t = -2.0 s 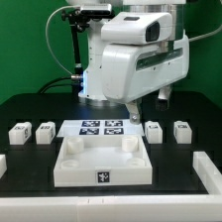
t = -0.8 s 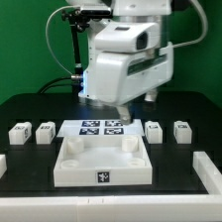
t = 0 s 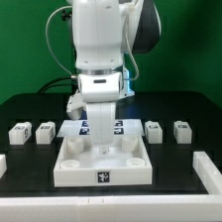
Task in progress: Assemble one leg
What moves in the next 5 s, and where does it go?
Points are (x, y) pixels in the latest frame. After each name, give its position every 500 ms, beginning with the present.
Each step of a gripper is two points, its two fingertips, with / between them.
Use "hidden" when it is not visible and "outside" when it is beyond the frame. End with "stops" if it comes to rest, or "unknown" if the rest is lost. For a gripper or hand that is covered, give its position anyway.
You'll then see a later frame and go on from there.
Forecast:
white square tabletop: (103, 161) (102, 164) (110, 167) (130, 171) (151, 175) (155, 176) stops
gripper: (103, 154)/(103, 139) (103, 150)/(103, 144) (102, 148)/(102, 146) (120, 151)/(120, 150) (151, 158)/(150, 156) (149, 161)/(148, 156) (150, 166)/(146, 152) (148, 160)/(147, 146) (156, 116)/(171, 108) (173, 108)/(200, 103) (173, 126)/(203, 121)

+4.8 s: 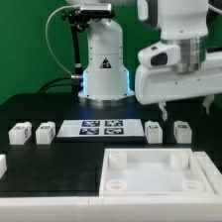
white table leg with tags: (183, 132) (183, 132) (183, 132) (184, 132) (186, 132) (187, 131) (185, 113) (185, 102) (188, 91) (193, 91) (192, 116)
gripper: (171, 115)/(200, 111) (179, 126)/(209, 122) (176, 123)/(205, 117) (176, 126)/(206, 125) (177, 129)/(201, 127) (182, 128)/(195, 128) (181, 119)/(194, 118) (178, 87)/(193, 85) (173, 83)/(189, 81) (180, 73)/(199, 70) (182, 81)/(202, 78)

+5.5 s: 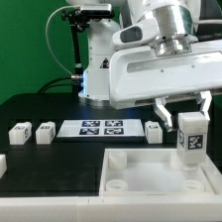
white table leg with tags: (192, 140) (196, 149) (198, 157) (197, 161) (198, 162) (198, 162) (198, 162) (199, 162) (200, 162) stops
gripper: (178, 127)/(198, 124) (186, 138)/(205, 135) (183, 143)/(202, 140) (183, 150)/(201, 147) (178, 151)/(207, 147) (171, 153)/(213, 146) (175, 145)/(219, 137) (176, 150)/(220, 140) (182, 153)/outside (194, 147)/(217, 148) (195, 146)/(211, 151)

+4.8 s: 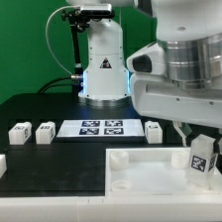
white table leg with tags: (201, 162) (201, 163) (202, 163) (202, 163) (200, 163) (197, 163) (198, 163) (200, 164) (201, 164) (202, 164) (203, 164)
gripper: (195, 147)/(215, 151) (197, 146)/(207, 152) (186, 144)/(220, 152) (180, 152)/outside (173, 161)/(209, 152) (186, 157)/(208, 156) (189, 153)/(201, 158) (198, 151)/(212, 161) (185, 153)/outside (188, 158)/(219, 155) (193, 154)/(211, 159)

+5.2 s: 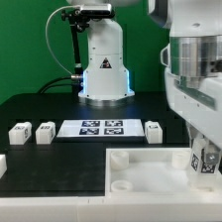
white table leg with tags: (204, 164) (202, 164) (200, 164) (200, 165) (201, 165) (201, 165) (201, 165) (201, 165) (200, 166) stops
gripper: (199, 152)/(211, 160) (199, 151)/(208, 162) (184, 154)/outside (184, 155)/outside (196, 155)/(213, 161) (199, 157)/(202, 164) (185, 155)/(215, 166) (179, 158)/outside (189, 159)/(217, 161) (192, 157)/(206, 163) (199, 157)/(201, 165)

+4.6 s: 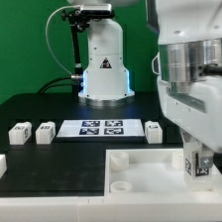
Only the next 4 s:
white square tabletop: (158, 177) (158, 177) (158, 177) (158, 177) (157, 177) (156, 175) (156, 172) (153, 174) (151, 176)
white table leg with tags: (198, 166) (199, 166) (199, 166) (199, 166) (198, 166) (196, 166) (198, 166) (195, 167) (192, 167)
gripper: (194, 157)/(204, 164) (199, 157)/(202, 165) (183, 157)/(219, 165) (175, 164)/(220, 162) (181, 164)/(210, 163) (189, 163)/(207, 167) (200, 161)/(202, 169) (197, 160)/(195, 169) (209, 142)/(208, 157)

